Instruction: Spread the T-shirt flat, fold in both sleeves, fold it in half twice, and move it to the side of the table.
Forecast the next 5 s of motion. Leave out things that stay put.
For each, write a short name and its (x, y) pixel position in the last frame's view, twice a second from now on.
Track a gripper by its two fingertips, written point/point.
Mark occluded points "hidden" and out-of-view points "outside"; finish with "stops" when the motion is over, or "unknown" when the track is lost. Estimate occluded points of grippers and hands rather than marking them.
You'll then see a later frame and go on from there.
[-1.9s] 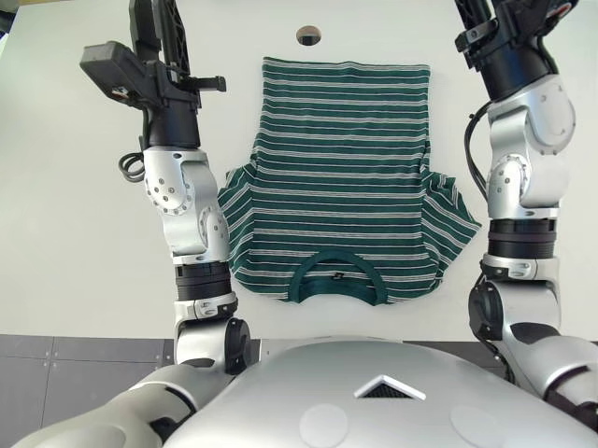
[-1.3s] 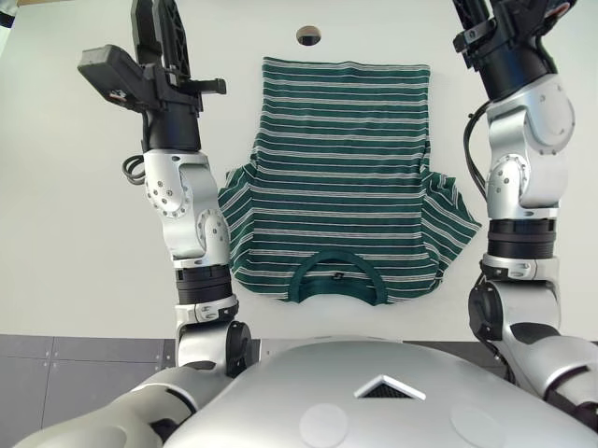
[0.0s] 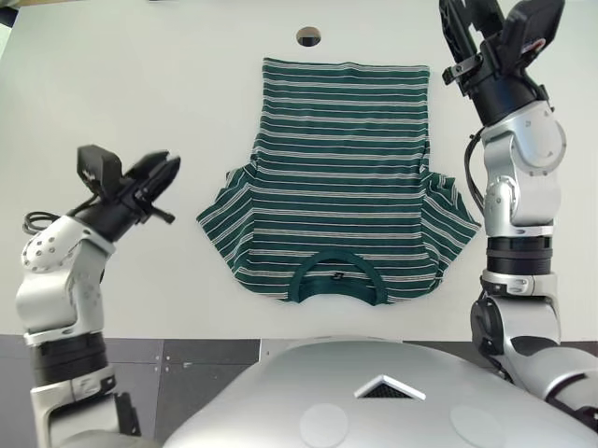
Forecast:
left gripper: (168, 152)/(180, 158) (185, 184)/(194, 187) (202, 217)/(208, 216) (206, 222)/(210, 221) (231, 221)/(235, 220) (273, 220)/(277, 218) (297, 208)/(303, 210) (286, 175)/(296, 182) (275, 145)/(285, 151) (276, 133)/(286, 138) (279, 125)/(288, 130)
right gripper: (464, 0)/(440, 0) (461, 0)/(437, 0) (458, 0)/(433, 0) (452, 0)/(429, 0) (468, 9)/(447, 12) (498, 25)/(478, 33) (502, 102)/(484, 112) (474, 208)/(464, 217) (465, 221)/(460, 225) (459, 222)/(456, 224) (438, 213)/(436, 215)

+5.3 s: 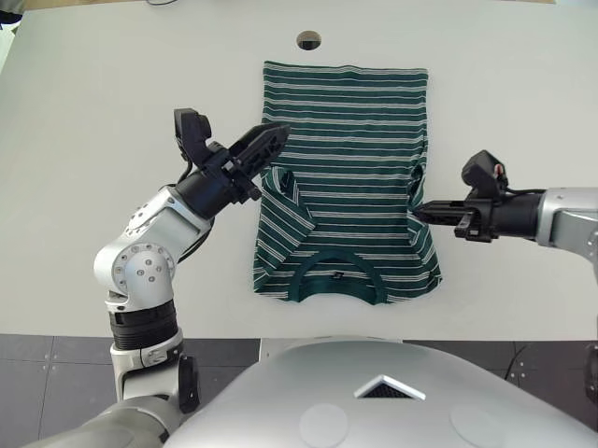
green striped T-shirt: (344, 183) (344, 183) (344, 183) (344, 183) (344, 184) (344, 184) (346, 211) (339, 190) (335, 165) (333, 163) (324, 169)
left gripper: (281, 123)/(291, 127) (274, 122)/(284, 126) (222, 216)/(231, 231) (241, 234)/(246, 246) (260, 252)/(261, 262) (278, 271)/(277, 278) (283, 297)/(283, 301) (264, 194)/(266, 201) (238, 116)/(245, 125) (259, 133)/(266, 158) (268, 154)/(274, 187)
right gripper: (415, 211)/(412, 214) (397, 204)/(392, 214) (446, 227)/(442, 246) (435, 241)/(434, 257) (425, 256)/(425, 267) (414, 271)/(417, 277) (417, 290)/(419, 295) (422, 171)/(421, 177) (405, 99)/(400, 112) (386, 84)/(380, 109) (379, 105)/(375, 135)

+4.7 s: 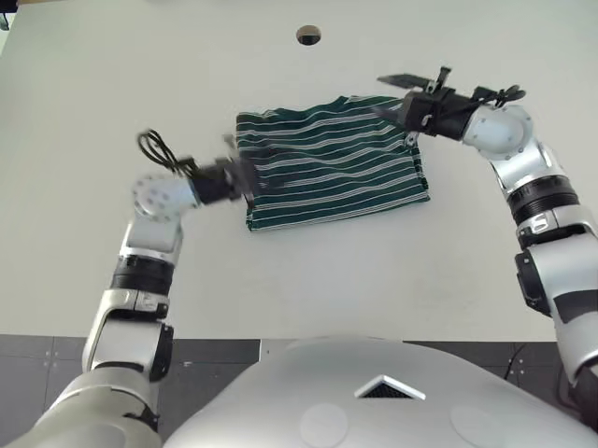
green striped T-shirt: (333, 163) (318, 173) (303, 182) (291, 189) (291, 189) (291, 189) (295, 208) (299, 226) (304, 245) (290, 222) (299, 200)
left gripper: (278, 150)/(284, 185) (261, 156)/(267, 188) (244, 162)/(249, 191) (231, 172)/(235, 200) (235, 200)/(234, 230) (240, 227)/(234, 259) (245, 250)/(240, 274) (249, 273)/(247, 289) (254, 297)/(253, 303) (218, 225)/(220, 231) (221, 163)/(231, 178)
right gripper: (377, 78)/(372, 108) (380, 123)/(378, 153) (384, 167)/(383, 197) (382, 205)/(384, 235) (358, 216)/(365, 247) (335, 228)/(346, 259) (353, 240)/(361, 263) (371, 253)/(376, 268) (389, 266)/(391, 273) (339, 179)/(340, 187) (337, 152)/(344, 165)

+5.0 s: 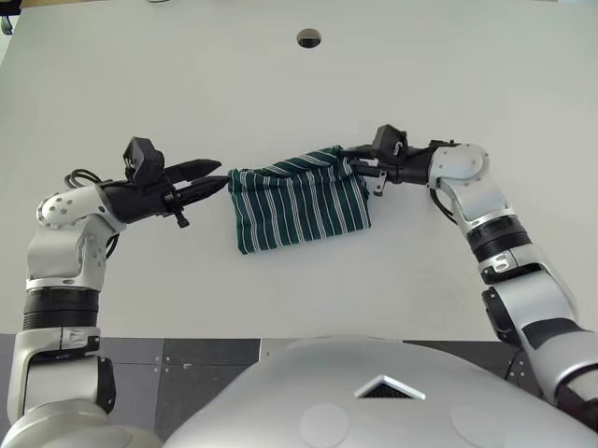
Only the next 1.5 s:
green striped T-shirt: (299, 200) (304, 187) (338, 142) (459, 101)
left gripper: (221, 163)/(231, 178) (172, 115)/(188, 121) (115, 19)/(136, 17) (126, 0)/(153, 0)
right gripper: (337, 152)/(344, 165) (353, 55)/(341, 76) (309, 157)/(307, 172) outside

